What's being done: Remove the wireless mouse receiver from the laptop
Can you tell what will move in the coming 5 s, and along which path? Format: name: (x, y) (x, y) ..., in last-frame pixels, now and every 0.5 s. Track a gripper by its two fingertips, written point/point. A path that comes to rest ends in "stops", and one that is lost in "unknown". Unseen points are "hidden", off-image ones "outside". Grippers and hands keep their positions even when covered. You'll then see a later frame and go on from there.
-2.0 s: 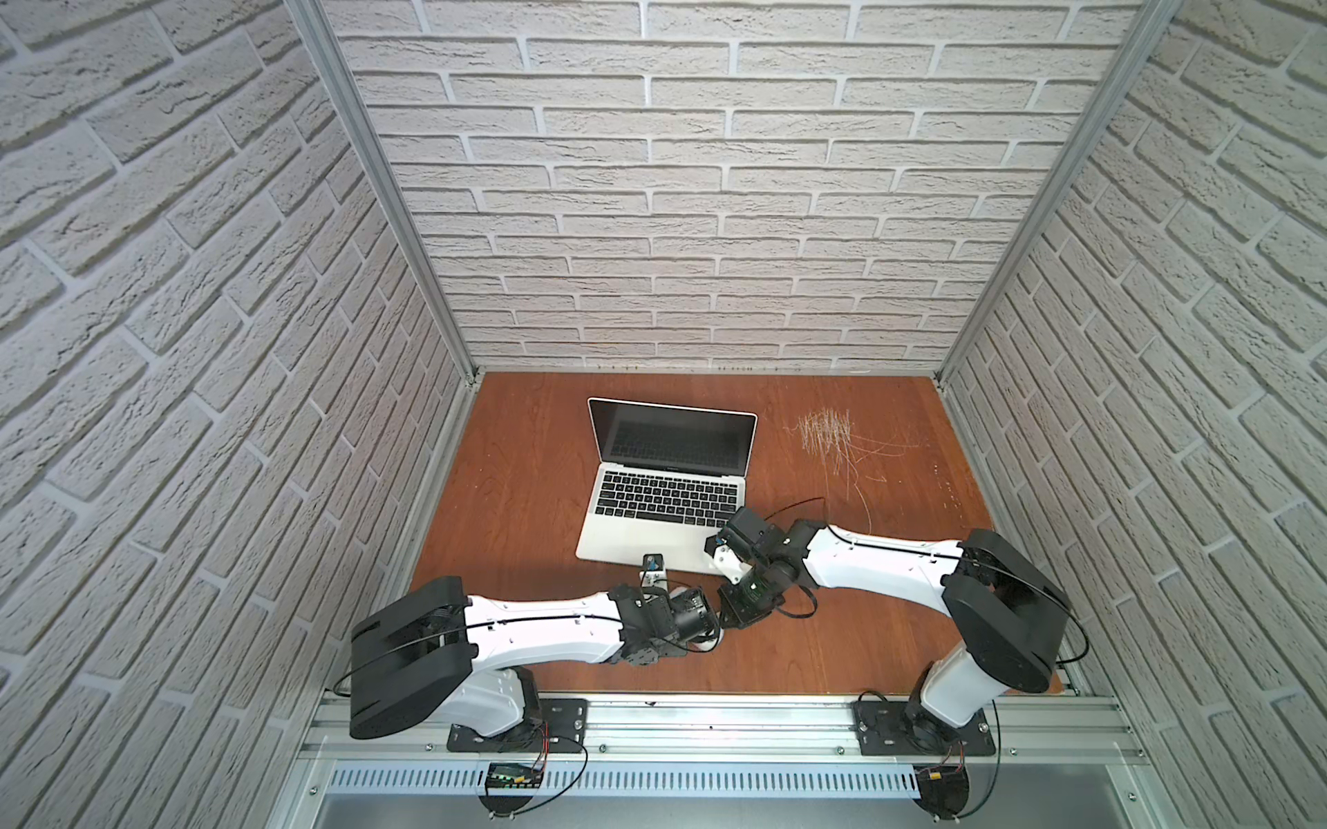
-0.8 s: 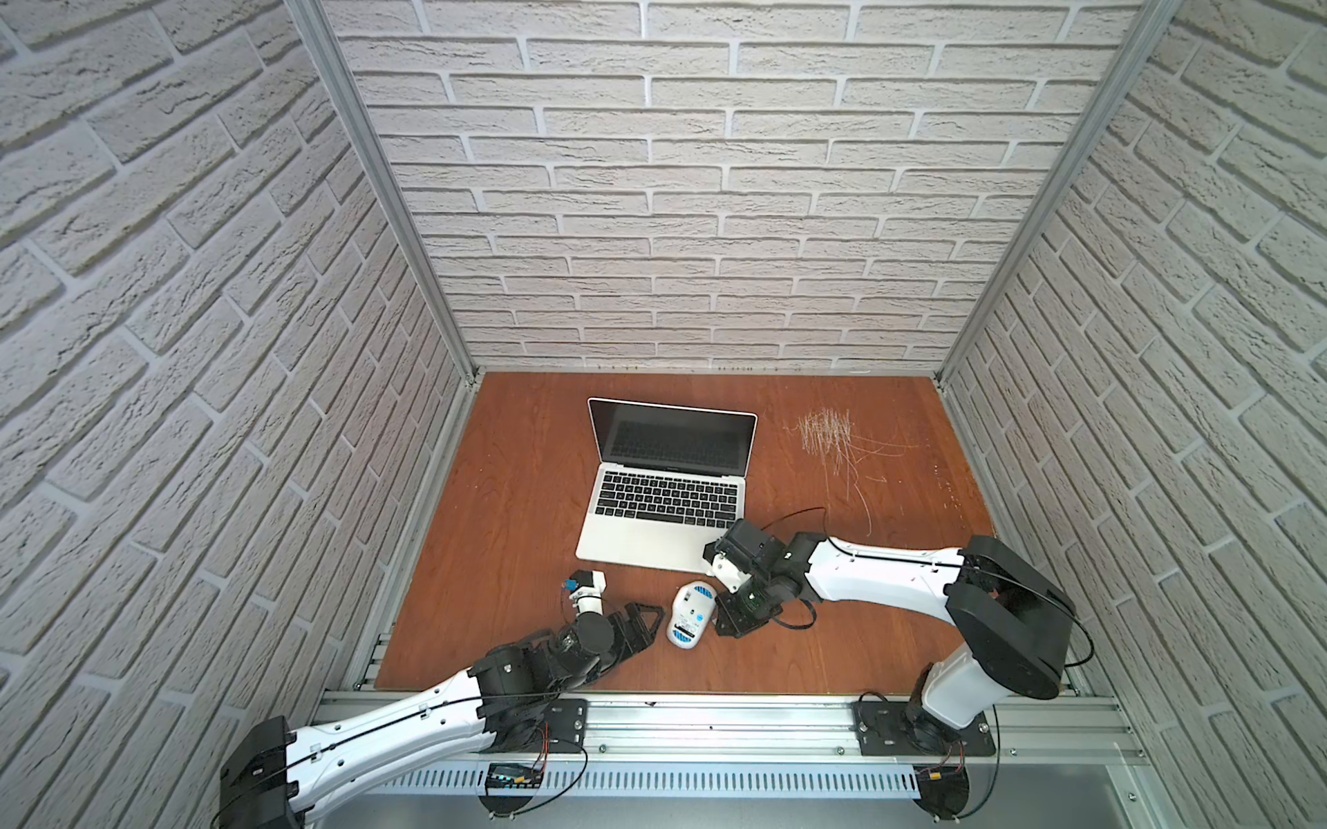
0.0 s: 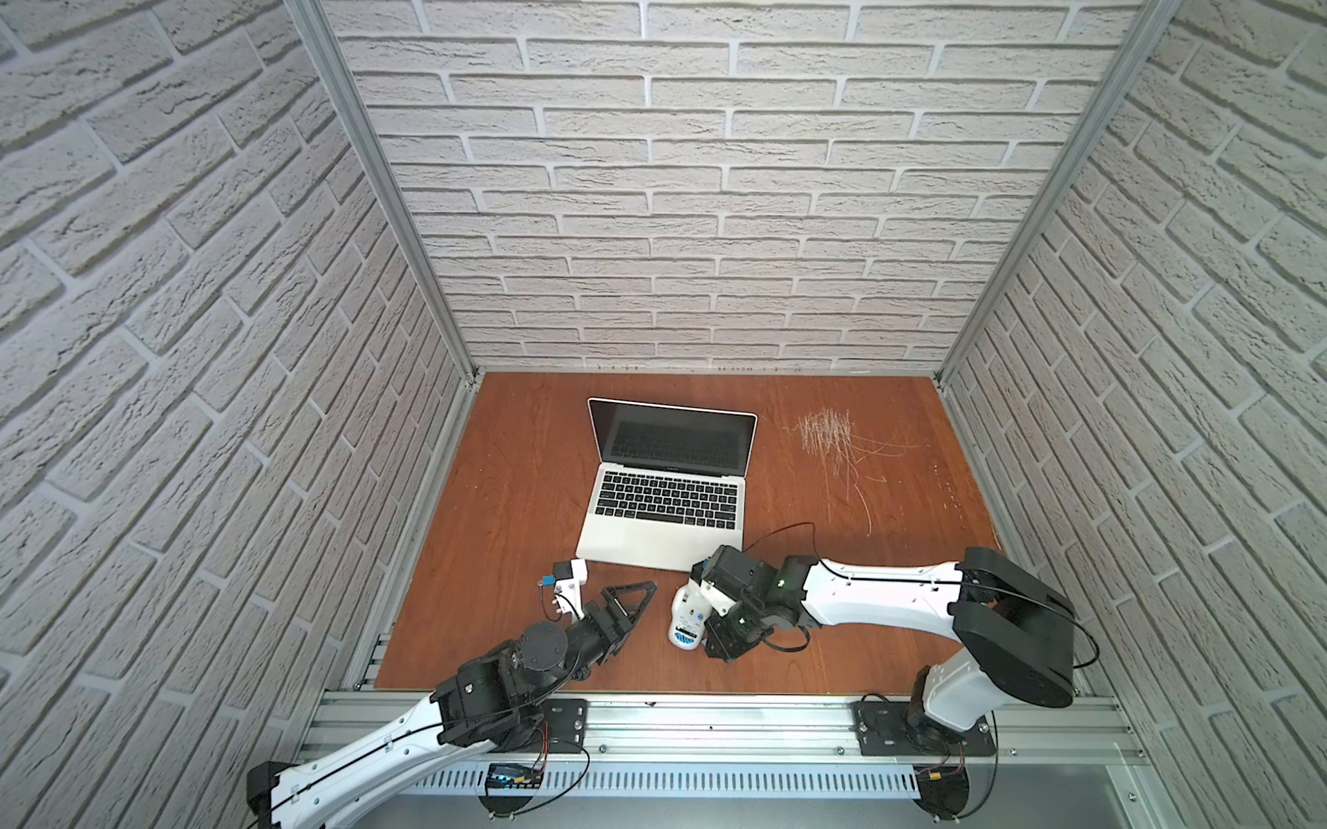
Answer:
robot's left gripper: (641, 608)/(654, 588) (640, 610)/(655, 589) (640, 610)/(655, 588) (640, 610)/(655, 588) (630, 618)/(655, 596) (631, 617)/(654, 596) (644, 620)/(666, 602) (652, 622)/(672, 607) (658, 620)/(675, 609) (664, 618)/(679, 608) (672, 616)/(683, 609)
robot's right gripper: (708, 653)/(714, 650) (685, 653)/(691, 650) (674, 651)/(680, 647) (674, 652)/(680, 648) (707, 624)/(712, 621) (731, 606)/(737, 604) stops

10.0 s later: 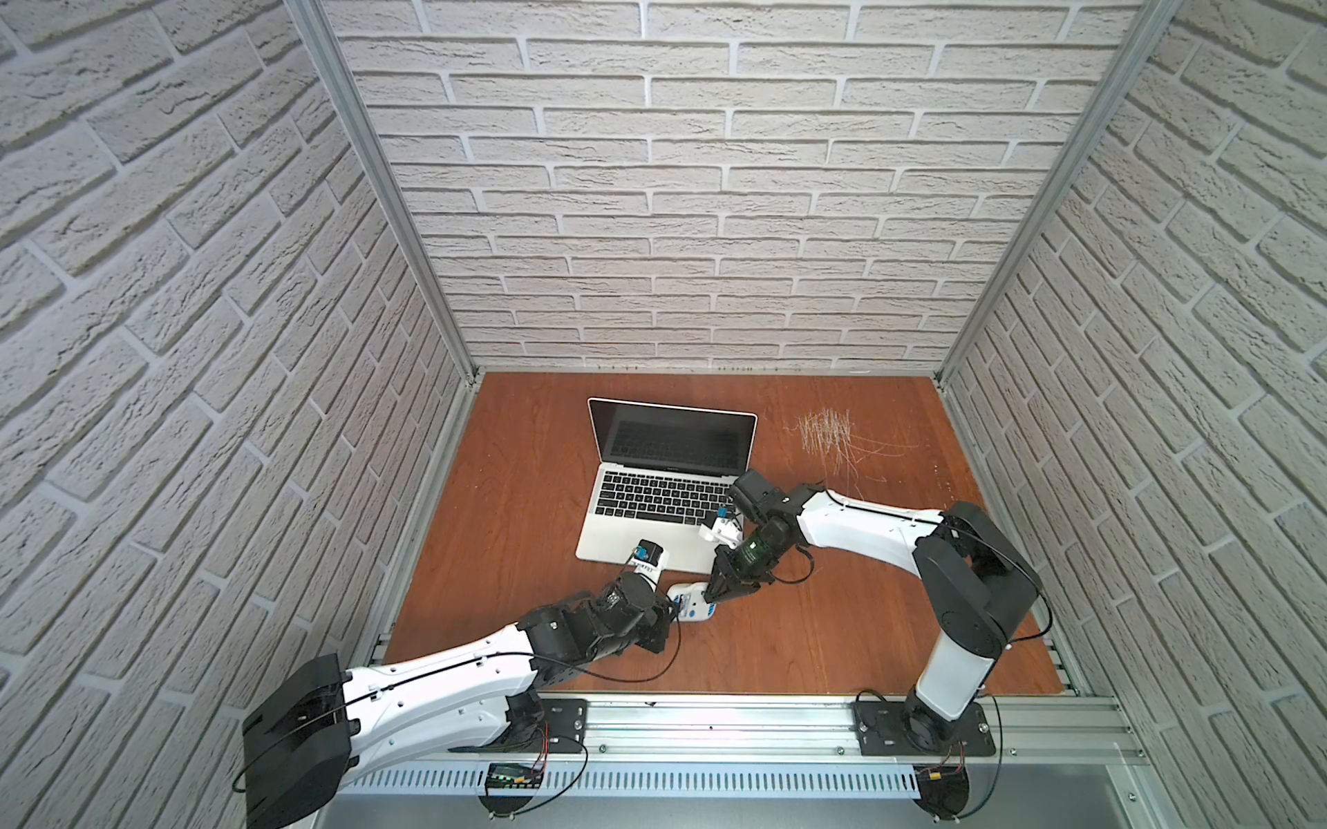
robot's right gripper: (708, 598)/(713, 598) (707, 596)/(713, 596) (706, 594)/(715, 595) (704, 593)/(720, 593) (718, 564)/(738, 565) (733, 580)/(752, 580) (728, 587)/(748, 584) (711, 580)/(731, 577) stops

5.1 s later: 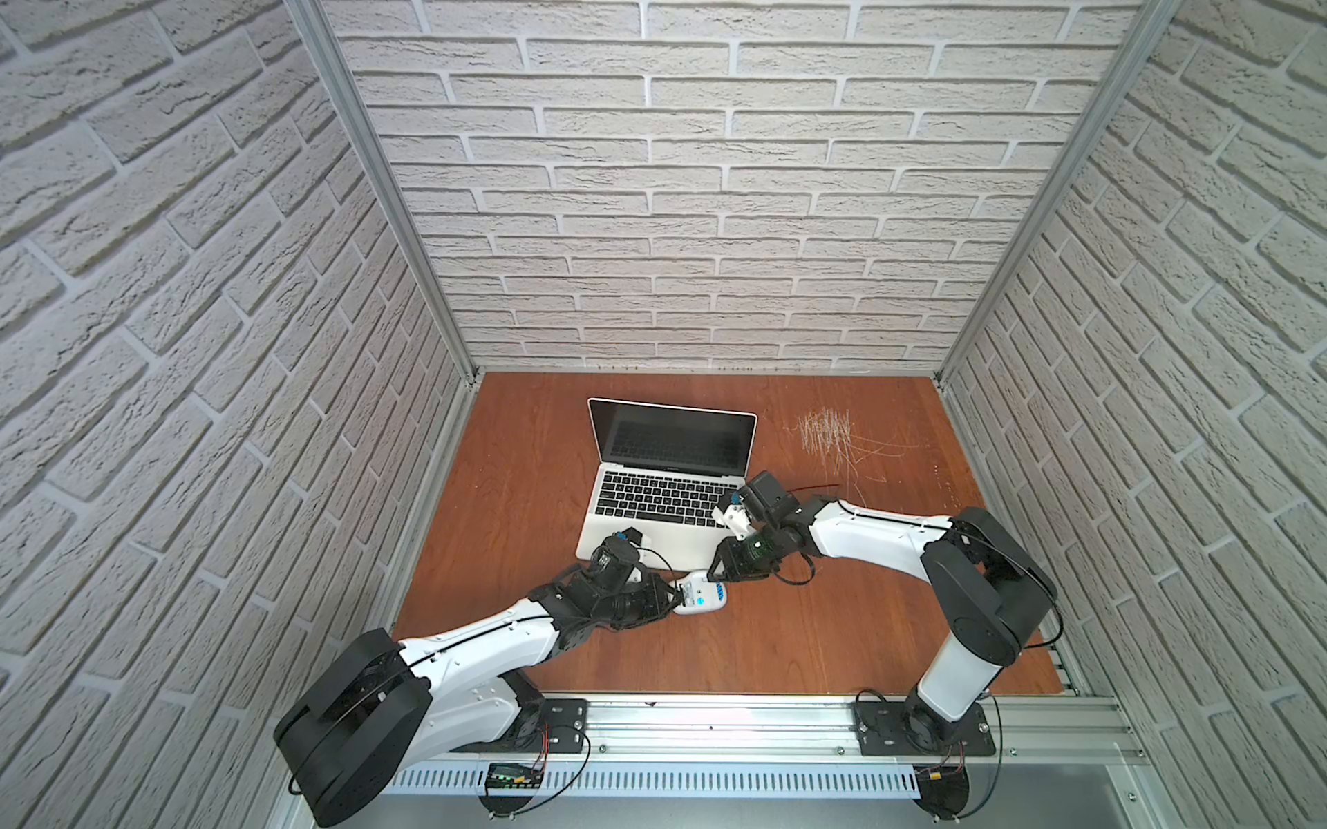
white wireless mouse: (699, 593) (694, 597) (690, 600) (686, 601) (686, 598) (684, 597) (686, 595) (684, 589) (687, 585) (705, 569) (741, 534)
robot's left gripper: (673, 602)/(681, 599) (671, 604)/(679, 602) (662, 617)/(669, 614) (662, 613)/(668, 611) (663, 612)/(670, 609) (663, 610)/(669, 606) (663, 609)/(669, 605) (662, 602)/(668, 599) (663, 599)/(669, 596) (658, 606)/(677, 597) (647, 611)/(675, 599)
robot's right gripper: (709, 578)/(724, 577) (711, 588)/(731, 586) (710, 598)/(727, 600) (701, 594)/(717, 598) (695, 584)/(706, 590) (696, 581)/(704, 587) (692, 587)/(703, 595) (691, 582)/(698, 589) (695, 578)/(703, 584) (703, 580)/(707, 581) (734, 559)/(743, 558)

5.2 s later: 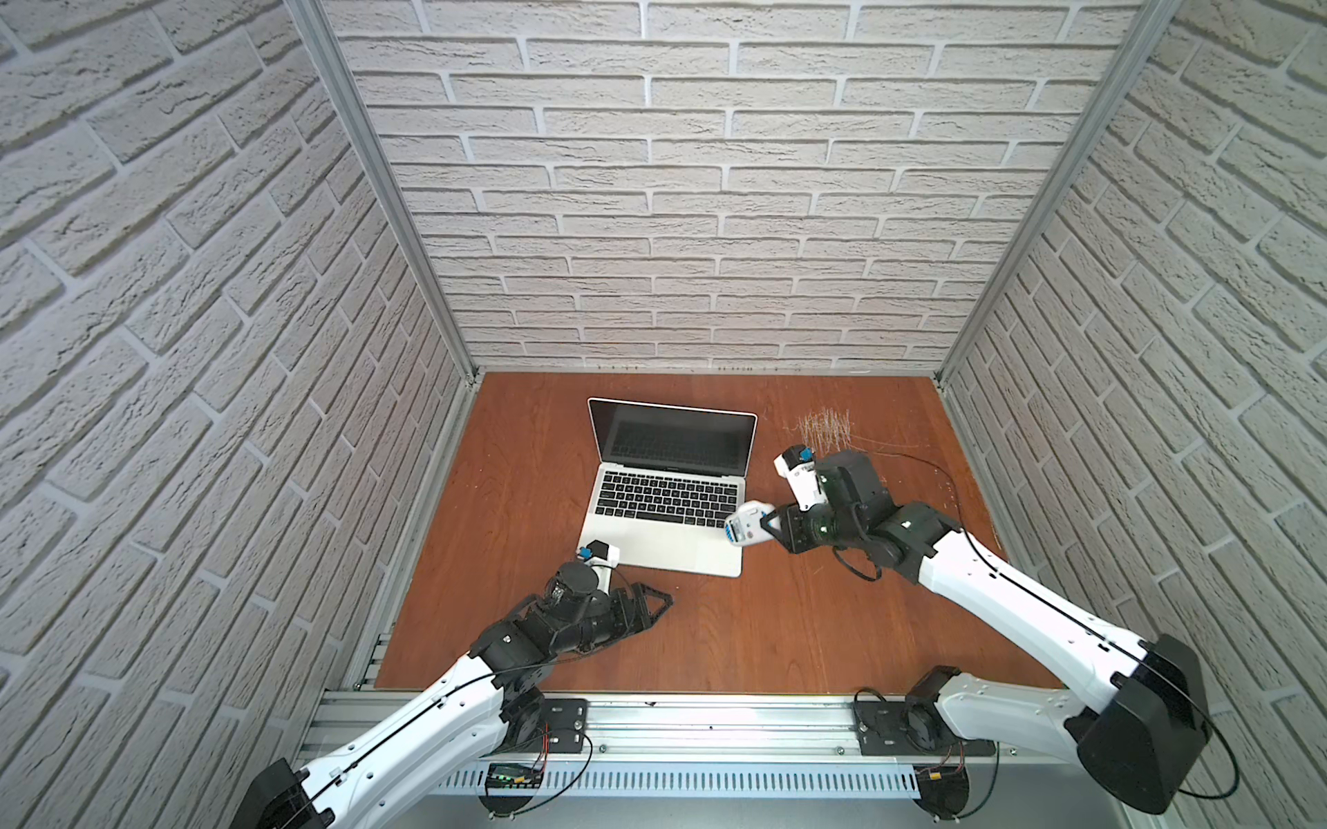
white wireless mouse: (753, 522) hidden hidden (782, 543) stops
robot's left gripper: (641, 614)/(671, 601) (629, 622)/(663, 607) (626, 623)/(662, 607) (625, 621)/(661, 606) (623, 623)/(660, 607) (613, 622)/(654, 606) (510, 522)/(558, 495) (484, 508)/(528, 491) (502, 492)/(551, 483) stops
robot's right gripper: (763, 523)/(774, 519) (805, 506)/(816, 497) (781, 528)/(787, 516) (777, 537)/(784, 523) (778, 562)/(788, 539) (770, 563)/(785, 537) (860, 505)/(907, 506) (888, 510)/(930, 522) (871, 481)/(911, 489) (858, 482)/(906, 488) (856, 483)/(904, 488)

